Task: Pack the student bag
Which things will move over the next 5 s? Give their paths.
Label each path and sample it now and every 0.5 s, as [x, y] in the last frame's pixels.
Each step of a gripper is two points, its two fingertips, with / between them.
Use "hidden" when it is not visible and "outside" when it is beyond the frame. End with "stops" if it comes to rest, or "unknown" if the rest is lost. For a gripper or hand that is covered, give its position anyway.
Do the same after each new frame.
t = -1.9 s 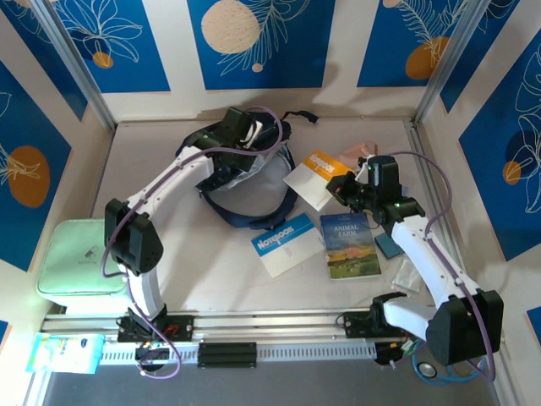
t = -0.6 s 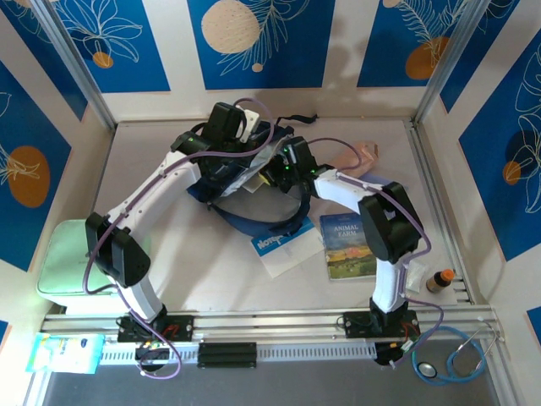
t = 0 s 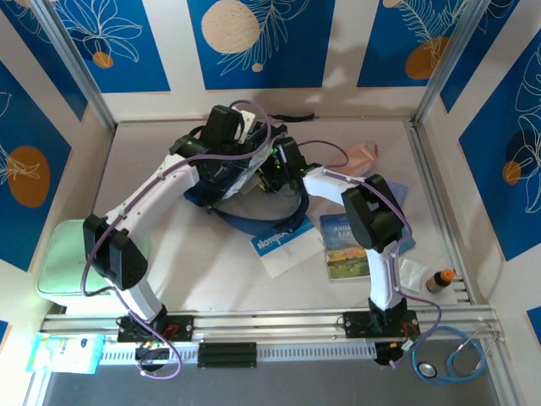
navy blue backpack: [246, 179] [230, 178] [215, 176] [207, 175] stops
blue and white notebook: [288, 244] [288, 244] [288, 244] [288, 244] [288, 242] [288, 236] [292, 241] [300, 254] [300, 254] [296, 251] [294, 250]
robot's left gripper: [247, 148]/[247, 148] [238, 160]/[238, 160] [213, 181]/[226, 184] [236, 199]/[258, 205] [241, 199]/[265, 203] [223, 192]/[251, 193] [220, 193]/[249, 193] [242, 207]/[267, 206] [275, 239]/[287, 239] [278, 239]/[287, 239] [272, 242]/[282, 242]
robot's right gripper: [249, 169]/[257, 180] [283, 179]/[294, 196] [302, 199]/[319, 210] [297, 230]/[311, 237] [300, 228]/[312, 235] [281, 225]/[292, 228] [271, 239]/[280, 240] [299, 249]/[311, 251] [312, 237]/[322, 241] [310, 239]/[320, 242] [305, 236]/[314, 240]

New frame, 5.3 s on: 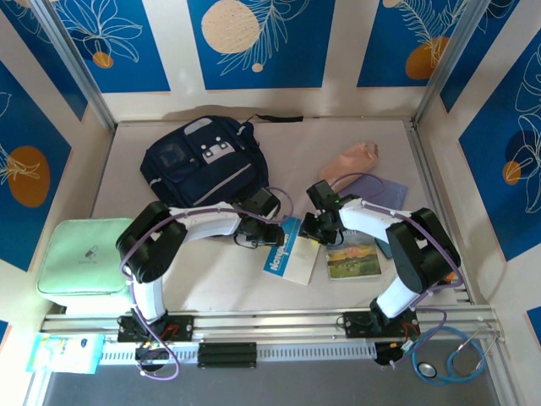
blue and white notebook: [293, 250] [292, 250] [293, 248] [290, 249] [289, 251] [291, 247] [292, 243] [293, 239] stops
robot's left gripper: [269, 242]/[279, 243] [271, 243]/[277, 243] [279, 237]/[284, 237] [270, 238]/[276, 238] [267, 238]/[273, 238] [273, 256]/[276, 256] [271, 242]/[273, 242] [294, 218]/[297, 218] [288, 205]/[297, 205] [270, 238]/[278, 237] [270, 242]/[276, 241]
robot's right gripper: [305, 236]/[314, 240] [302, 236]/[311, 239] [302, 236]/[311, 239] [300, 234]/[309, 238] [284, 218]/[294, 220] [287, 217]/[296, 219] [308, 234]/[317, 237] [300, 260]/[309, 263] [309, 232]/[318, 237] [301, 218]/[309, 222] [306, 226]/[313, 230]

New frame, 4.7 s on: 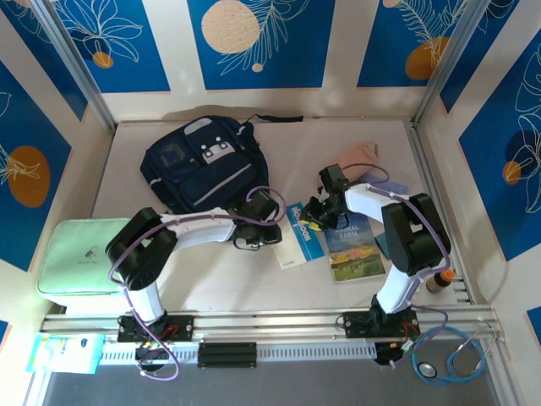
blue and white notebook: [294, 235] [294, 236] [295, 236] [295, 237] [296, 237] [299, 235] [290, 212] [280, 186] [269, 161] [267, 165] [269, 171]
robot's left gripper: [270, 240]/[277, 238] [269, 243]/[275, 241] [272, 243]/[275, 242] [271, 243]/[279, 241] [274, 242]/[279, 240] [283, 233]/[289, 232] [284, 235]/[284, 234] [265, 191]/[265, 191] [261, 165]/[261, 165] [262, 169]/[262, 168] [253, 184]/[256, 180]
robot's right gripper: [303, 222]/[311, 226] [306, 227]/[314, 231] [307, 228]/[314, 231] [308, 228]/[314, 232] [308, 228]/[314, 232] [308, 228]/[314, 231] [307, 227]/[315, 231] [300, 197]/[317, 209] [282, 181]/[292, 197] [280, 173]/[283, 182] [284, 179]/[284, 180]

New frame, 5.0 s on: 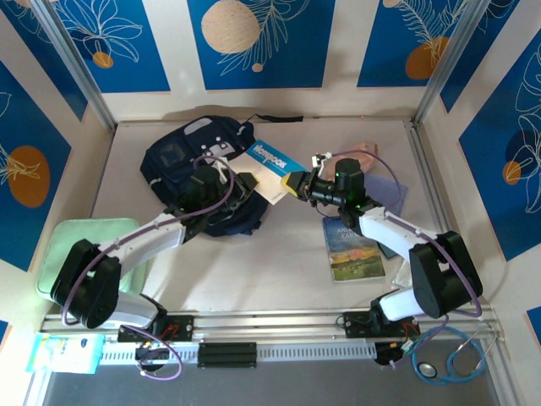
navy blue backpack: [207, 175] [207, 175] [207, 175] [205, 172] [220, 182] [229, 186] [234, 188] [229, 188] [211, 190] [206, 190] [206, 190]
blue and white notebook: [268, 171] [286, 176] [300, 182] [302, 182] [302, 181] [270, 177] [238, 173] hidden hidden hidden hidden
Animal Farm book: [353, 249] [353, 249] [353, 249] [353, 249] [353, 249] [353, 249] [353, 249] [353, 249] [353, 249] [350, 248] [335, 241]
robot's left gripper: [254, 183]/[257, 180] [230, 190]/[253, 186] [222, 187]/[238, 193] [229, 190]/[233, 192] [227, 168]/[228, 168] [238, 165]/[238, 165] [239, 165]/[239, 165] [232, 160]/[232, 160] [213, 189]/[230, 194] [233, 200]/[260, 201] [270, 220]/[294, 219]
robot's right gripper: [283, 179]/[284, 180] [305, 180]/[305, 180] [312, 188]/[313, 188] [314, 188]/[315, 188] [317, 187]/[318, 187] [280, 198]/[281, 198] [251, 180]/[252, 181] [247, 188]/[256, 200] [304, 202]/[319, 214] [338, 240]/[356, 252] [317, 229]/[330, 243]

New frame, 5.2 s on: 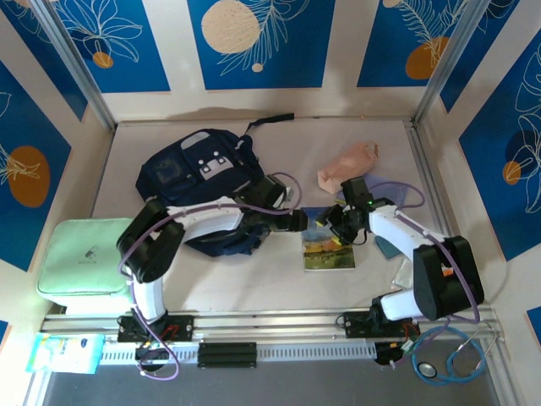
Animal Farm book: [328, 239] [328, 239] [328, 238] [327, 236] [322, 229] [309, 206] [295, 183] [285, 163] [286, 160] [308, 164] [320, 174]
robot's left gripper: [284, 227]/[304, 226] [297, 234]/[308, 232] [301, 234]/[311, 232] [307, 232]/[314, 230] [316, 231]/[321, 230] [308, 222]/[310, 221] [281, 179]/[283, 178] [280, 163]/[281, 161] [275, 162]/[276, 159] [245, 181]/[261, 167] [216, 189]/[245, 196]
robot's right gripper: [321, 224]/[334, 237] [338, 223]/[350, 233] [337, 224]/[349, 235] [337, 224]/[349, 236] [333, 223]/[343, 234] [333, 221]/[343, 234] [318, 195]/[326, 214] [296, 178]/[298, 197] [292, 175]/[292, 177] [312, 179]/[313, 181] [327, 188]/[328, 190]

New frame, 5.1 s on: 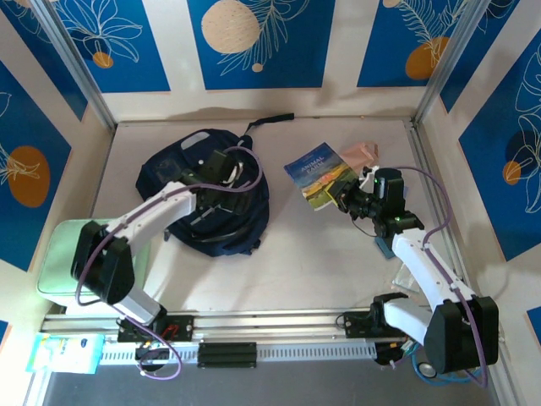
navy blue backpack: [206, 190] [206, 190] [206, 190] [211, 192] [220, 194] [231, 197] [238, 197] [239, 197] [232, 197] [220, 198] [220, 198]
Animal Farm book: [321, 176] [322, 177] [324, 177] [317, 183] [304, 193] [281, 196] [252, 187] [236, 183] hidden hidden hidden
robot's left gripper: [214, 192]/[242, 202] [221, 200]/[238, 213] [226, 204]/[237, 213] [234, 206]/[234, 206] [234, 181]/[234, 181] [243, 173]/[243, 173] [249, 169]/[249, 169] [248, 165]/[248, 165] [245, 164]/[245, 164] [234, 200]/[249, 208] [233, 192]/[260, 199]
robot's right gripper: [327, 188]/[329, 191] [328, 190]/[329, 192] [329, 189]/[330, 191] [330, 188]/[331, 191] [322, 197]/[323, 199] [288, 215]/[289, 216] [265, 196]/[266, 197] [246, 189]/[251, 195] [256, 191]/[268, 206] [320, 187]/[336, 202] [371, 184]/[387, 204]

